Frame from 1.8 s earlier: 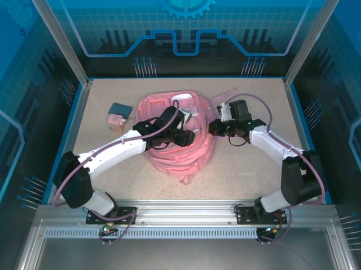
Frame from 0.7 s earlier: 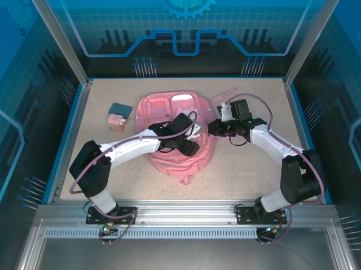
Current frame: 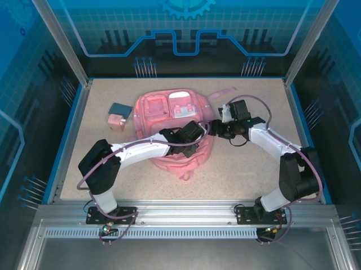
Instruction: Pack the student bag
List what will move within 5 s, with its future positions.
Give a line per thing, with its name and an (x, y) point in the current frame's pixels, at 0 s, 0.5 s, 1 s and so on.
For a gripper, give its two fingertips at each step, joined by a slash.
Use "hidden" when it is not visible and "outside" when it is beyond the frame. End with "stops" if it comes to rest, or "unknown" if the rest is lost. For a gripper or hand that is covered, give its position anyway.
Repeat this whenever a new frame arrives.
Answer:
pink backpack: (174, 130) (174, 131) (174, 132) (174, 132) (171, 134) (168, 136) (169, 136) (172, 135) stops
robot's left gripper: (189, 142)/(190, 144) (186, 140)/(187, 141) (186, 140)/(187, 140) (186, 140)/(187, 140) (183, 140)/(183, 140) (176, 141)/(176, 141) (178, 140)/(178, 140) (186, 138)/(186, 138) (187, 139)/(187, 139) (188, 139)/(188, 140) (184, 138)/(192, 143)
robot's right gripper: (206, 131)/(214, 133) (199, 126)/(208, 129) (200, 134)/(207, 136) (206, 138)/(213, 139) (203, 137)/(211, 135) (197, 141)/(200, 139) (199, 140)/(199, 140) (193, 154)/(193, 154) (200, 139)/(207, 142) (192, 132)/(201, 139) (190, 134)/(193, 136)

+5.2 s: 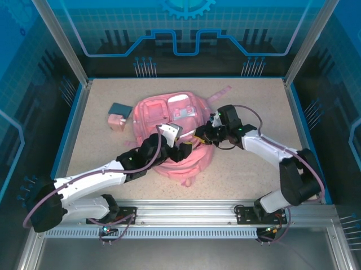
pink backpack: (174, 134) (194, 136) (190, 132) (188, 130) (187, 129) (186, 129) (186, 128) (185, 126) stops
robot's left gripper: (179, 137)/(191, 144) (185, 142)/(196, 147) (193, 149)/(201, 151) (194, 152)/(202, 152) (190, 154)/(198, 153) (188, 154)/(195, 153) (185, 153)/(192, 152) (183, 152)/(191, 151) (179, 153)/(187, 152) stops
robot's right gripper: (194, 135)/(195, 137) (220, 139)/(221, 141) (204, 134)/(205, 136) (197, 135)/(202, 140) (196, 144)/(205, 150) (190, 147)/(198, 153) (197, 143)/(205, 150) (193, 141)/(199, 148) (195, 134)/(202, 141) (200, 139)/(204, 142) (202, 143)/(205, 146)

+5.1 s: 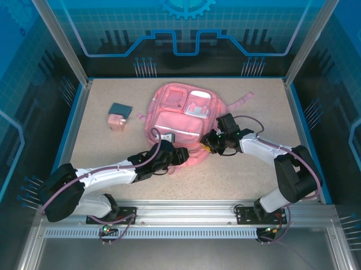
pink backpack: (183, 124) (183, 123) (182, 123) (182, 123) (182, 123) (182, 123) (182, 123) (185, 124) (188, 125) (192, 127) (196, 127)
robot's left gripper: (179, 153)/(186, 152) (178, 153)/(186, 152) (178, 151)/(186, 150) (176, 146)/(186, 144) (177, 146)/(188, 142) (177, 146)/(181, 144) (179, 147)/(185, 145) (180, 147)/(180, 146) (183, 148)/(183, 148) (193, 149)/(194, 149) (170, 147)/(170, 147)
robot's right gripper: (201, 143)/(204, 147) (199, 141)/(201, 144) (199, 140)/(199, 140) (196, 132)/(196, 132) (196, 131)/(196, 131) (197, 132)/(197, 132) (197, 132)/(197, 132) (203, 134)/(203, 134) (198, 134)/(205, 142) (201, 139)/(202, 140) (213, 136)/(214, 137)

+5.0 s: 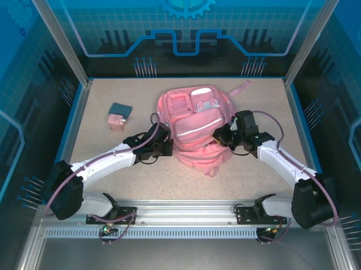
pink backpack: (196, 127) (195, 127) (195, 127) (194, 127) (194, 127) (197, 128) (200, 128) (202, 128) (205, 127) (207, 128) (203, 127)
robot's left gripper: (170, 147)/(170, 147) (187, 149)/(194, 150) (191, 147)/(199, 148) (192, 144)/(200, 145) (193, 142)/(198, 143) (193, 142)/(193, 142) (176, 142)/(176, 142) (173, 139)/(174, 139) (169, 131)/(172, 132) (127, 122)/(146, 117) (99, 126)/(114, 112)
robot's right gripper: (213, 136)/(214, 137) (208, 129)/(208, 130) (206, 128)/(207, 129) (205, 129)/(206, 130) (205, 129)/(205, 130) (206, 130)/(207, 131) (213, 131)/(214, 132) (216, 131)/(217, 132) (216, 129)/(217, 130) (217, 128)/(218, 129) (208, 128)/(209, 129)

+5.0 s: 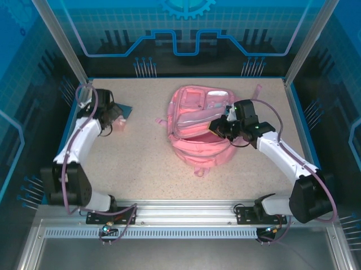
pink pencil sharpener: (117, 122) (117, 122) (124, 120) (131, 119) (134, 118) (134, 118) (135, 119) (136, 119) (138, 119) (139, 119) (142, 118)
robot's left gripper: (99, 127)/(114, 112) (106, 124)/(120, 111) (112, 126)/(121, 116) (114, 123)/(118, 120) (117, 132)/(126, 123) (119, 134)/(136, 126) (123, 118)/(141, 118) (125, 118)/(142, 120) (129, 123)/(146, 124) (129, 121)/(144, 123) (133, 121)/(144, 122)

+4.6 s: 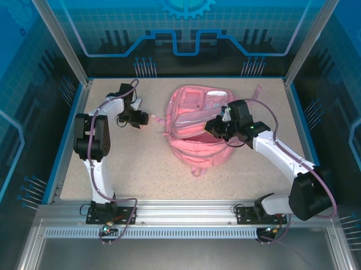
pink backpack: (202, 127) (199, 125) (196, 123) (190, 120) stops
pink pencil sharpener: (139, 119) (143, 118) (147, 117) (171, 134) (185, 130) (187, 128) (187, 129) (187, 129) (187, 129) (193, 130) (192, 131)
robot's left gripper: (130, 121)/(144, 123) (133, 122)/(144, 122) (139, 123)/(151, 122) (162, 140)/(174, 142) (175, 135)/(187, 135) (176, 132)/(192, 126) (176, 141)/(183, 139) (181, 136)/(185, 134) (187, 125)/(190, 124) (178, 135)/(189, 133) (135, 130)/(151, 122)
robot's right gripper: (205, 128)/(205, 129) (204, 127)/(204, 127) (195, 119)/(196, 120) (186, 112)/(187, 113) (186, 113)/(186, 114) (187, 114)/(187, 114) (187, 114)/(187, 115) (188, 117)/(189, 118) (190, 119)/(191, 120) (193, 120)/(193, 121) (195, 126)/(196, 127)

